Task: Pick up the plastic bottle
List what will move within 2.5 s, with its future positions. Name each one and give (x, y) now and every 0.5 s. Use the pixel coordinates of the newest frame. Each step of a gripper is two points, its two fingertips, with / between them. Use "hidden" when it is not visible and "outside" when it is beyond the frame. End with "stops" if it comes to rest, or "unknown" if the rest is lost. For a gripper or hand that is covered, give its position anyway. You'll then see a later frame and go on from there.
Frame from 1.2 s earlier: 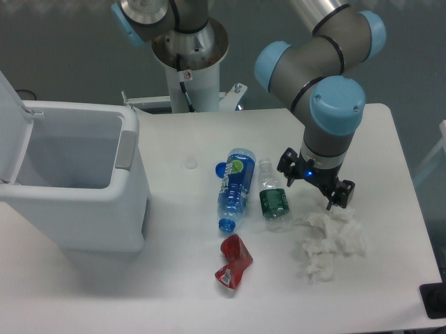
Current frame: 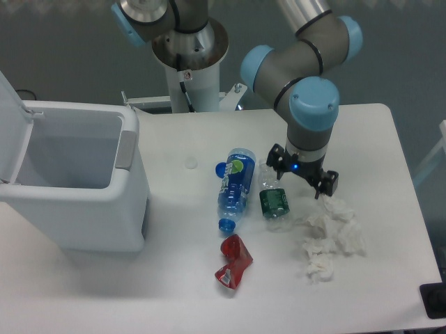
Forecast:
gripper: (316, 196)/(281, 179) (312, 176)/(277, 164) (301, 176)/(266, 166) (292, 187)/(257, 181) (291, 189)/(263, 185) (292, 191)/(267, 189)

